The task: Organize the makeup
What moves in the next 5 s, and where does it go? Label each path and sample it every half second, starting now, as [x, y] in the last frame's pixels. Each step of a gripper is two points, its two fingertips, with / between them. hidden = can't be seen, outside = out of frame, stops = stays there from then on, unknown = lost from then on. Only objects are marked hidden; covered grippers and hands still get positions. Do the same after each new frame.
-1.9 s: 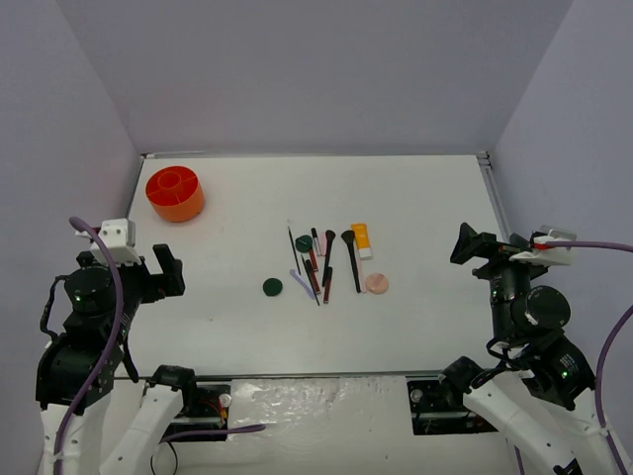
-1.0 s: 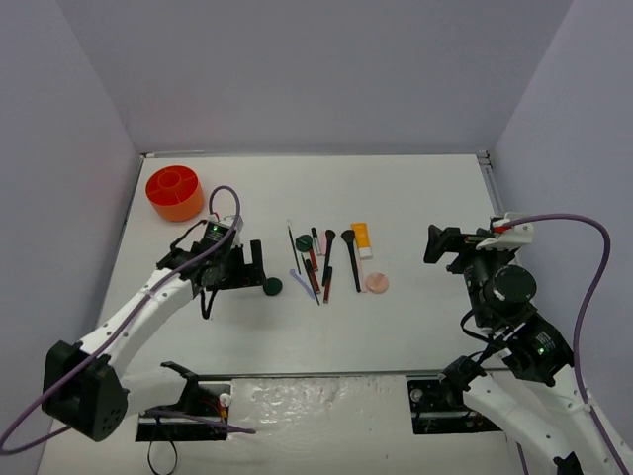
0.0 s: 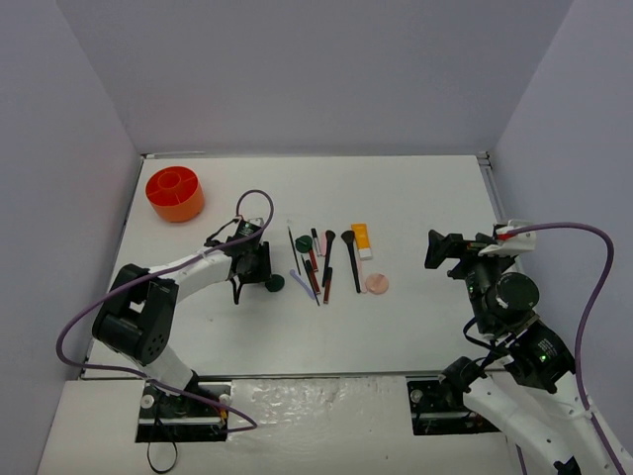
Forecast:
robot's left gripper: [260, 280]/[270, 279] [264, 278]/[271, 277] [266, 280]/[272, 279] [265, 280]/[267, 280] [208, 228]/[210, 228] [141, 193]/[143, 192] [132, 177]/[134, 177] [138, 174]/[140, 174] [140, 174]/[142, 174] [145, 178]/[149, 178] [139, 175]/[150, 176]
robot's right gripper: [430, 230]/[474, 232] [429, 231]/[473, 233] [431, 232]/[475, 234] [431, 232]/[476, 234] [429, 233]/[473, 234] [428, 239]/[470, 237] stops

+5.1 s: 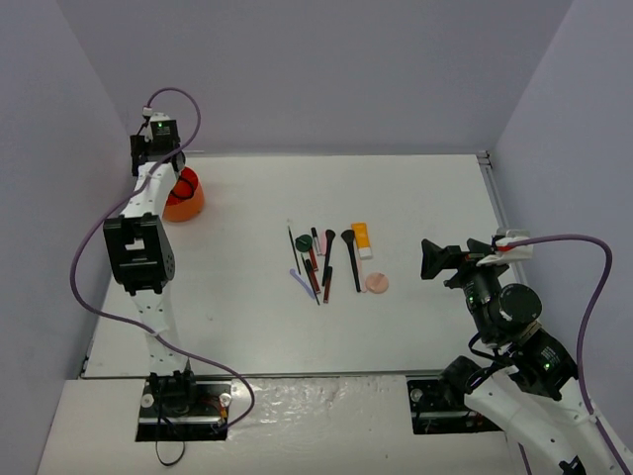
dark green round puff: [304, 242] [304, 242] [304, 242] [304, 244] [304, 244] [304, 244] [304, 244] hidden hidden [154, 169] [150, 169]
robot's left gripper: [134, 172]/[150, 172] [204, 154]/[237, 151] [296, 232]/[323, 237] [301, 235]/[317, 238] [304, 239]/[314, 240] [304, 240]/[313, 241] [307, 240]/[310, 241] [304, 226]/[306, 226] [199, 176]/[201, 176] [155, 173]/[156, 173] [149, 164]/[151, 164]
robot's right gripper: [423, 240]/[466, 238] [417, 240]/[460, 238] [419, 241]/[462, 239] [419, 241]/[462, 239] [419, 241]/[461, 239] [419, 241]/[462, 239] [420, 241]/[462, 240] [420, 241]/[463, 240] [419, 242]/[461, 240] [414, 245]/[455, 241] [411, 246]/[453, 241]

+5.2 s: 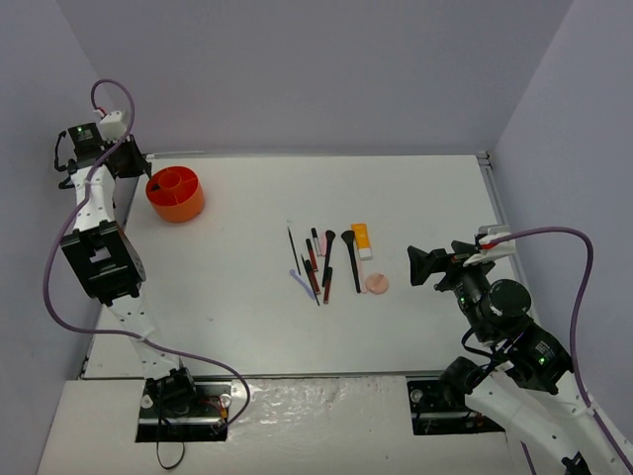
dark green round puff: [147, 169] [153, 182] [156, 191] stops
peach round puff: [377, 283] [377, 283] [377, 283] [377, 283] [377, 283] [377, 283] [377, 283] [377, 285] [371, 280] [360, 270] [350, 264]
robot's left gripper: [151, 167]/[152, 167] [157, 178]/[158, 178] [149, 181]/[160, 180] [133, 178]/[154, 171] [160, 188]/[197, 179] [200, 261]/[235, 258] [197, 261]/[234, 258] [197, 262]/[233, 259] [199, 262]/[235, 260] [208, 260]/[242, 258] [257, 256]/[285, 255]
robot's right gripper: [408, 246]/[450, 240] [408, 246]/[450, 240] [408, 246]/[450, 240] [381, 245]/[421, 244] [380, 269]/[399, 272] [389, 278]/[399, 281] [384, 284]/[395, 287] [383, 287]/[390, 289] [384, 287]/[385, 288] [382, 270]/[383, 271] [351, 258]/[352, 258]

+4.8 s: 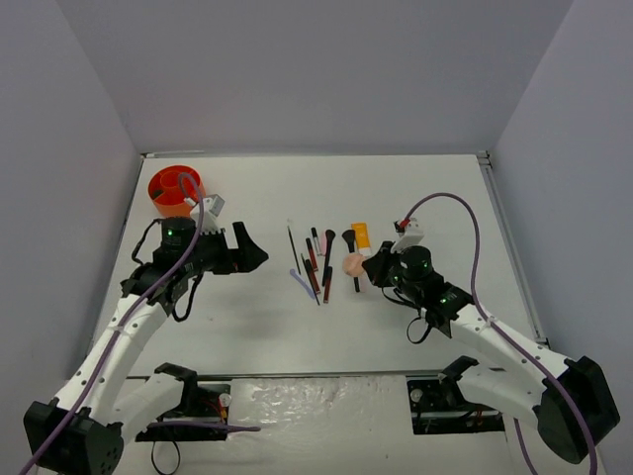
peach round puff: [354, 264] [341, 262] [326, 259] [309, 254] [279, 239] [246, 223] [162, 184] [148, 181] [153, 184] [158, 191] [159, 192]
robot's left gripper: [236, 256]/[266, 255] [278, 253]/[303, 254] [298, 251]/[316, 254] [310, 250]/[315, 252] [310, 252]/[311, 252] [233, 212]/[236, 212] [153, 176]/[155, 175] [147, 170]/[149, 170] [152, 179]/[154, 178] [142, 189]/[159, 184] [118, 170]/[147, 157]
robot's right gripper: [364, 263]/[365, 263] [337, 252]/[338, 251] [327, 254]/[328, 253] [324, 254]/[325, 254] [318, 261]/[332, 252] [346, 241]/[378, 234] [358, 254]/[392, 251] [355, 257]/[388, 254] [354, 259]/[387, 256] [354, 258]/[388, 255] [360, 260]/[387, 258]

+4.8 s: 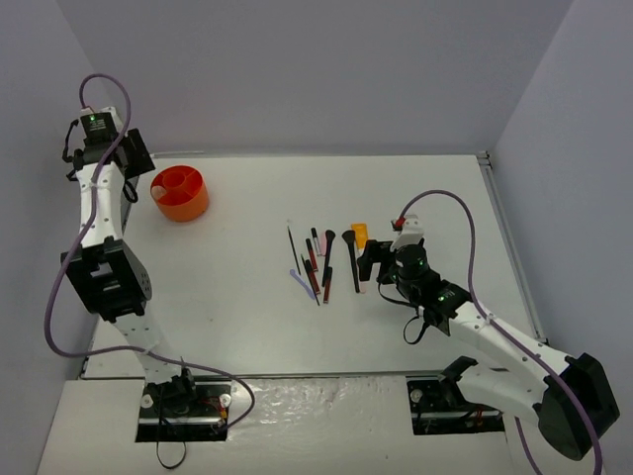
pink makeup brush: [360, 269] [360, 269] [360, 269] [360, 269] [360, 269] [358, 271] [358, 272] [358, 274] [358, 275] [350, 271] [333, 267]
robot's left gripper: [126, 177]/[148, 169] [159, 205]/[197, 195] [191, 261]/[226, 254] [193, 262]/[227, 257] [193, 262]/[227, 257] [193, 262]/[228, 257] [193, 263]/[227, 257] [192, 263]/[227, 257] [192, 263]/[227, 257] [198, 262]/[231, 256] [248, 250]/[278, 248]
robot's right gripper: [359, 260]/[389, 257] [359, 258]/[377, 257] [357, 269]/[368, 268] [361, 276]/[369, 275] [356, 277]/[363, 276] [352, 280]/[360, 279] [352, 281]/[358, 281] [361, 286]/[369, 285] [357, 284]/[366, 285] [362, 286]/[365, 286] [328, 270]/[331, 268]

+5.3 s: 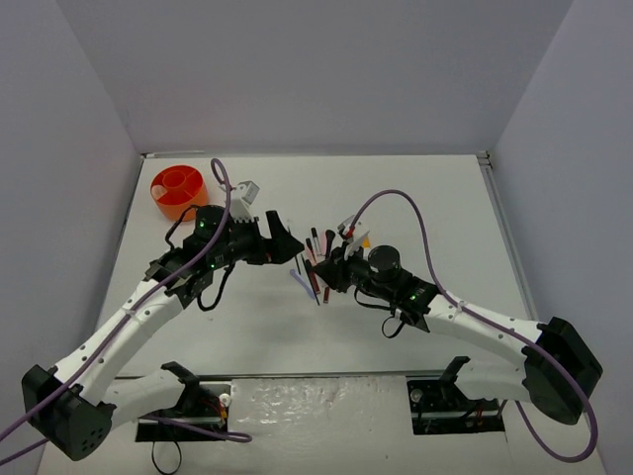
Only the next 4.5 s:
pink makeup brush: [314, 265] [306, 263] [303, 261] [274, 238] [219, 194] [187, 169] [184, 165] [182, 154] [183, 161] [185, 172]
robot's left gripper: [274, 245]/[302, 245] [298, 249]/[313, 249] [304, 247]/[306, 247] [288, 248]/[290, 248] [214, 178]/[217, 178] [182, 159]/[184, 158] [181, 155]/[183, 155] [175, 142]/[177, 141] [177, 152]/[180, 151] [165, 152]/[184, 147]
robot's right gripper: [314, 267]/[316, 266] [303, 266]/[305, 264] [301, 265]/[303, 263] [296, 277]/[316, 256] [312, 268]/[340, 247] [313, 271]/[341, 251] [313, 275]/[341, 254] [311, 278]/[339, 258] stops

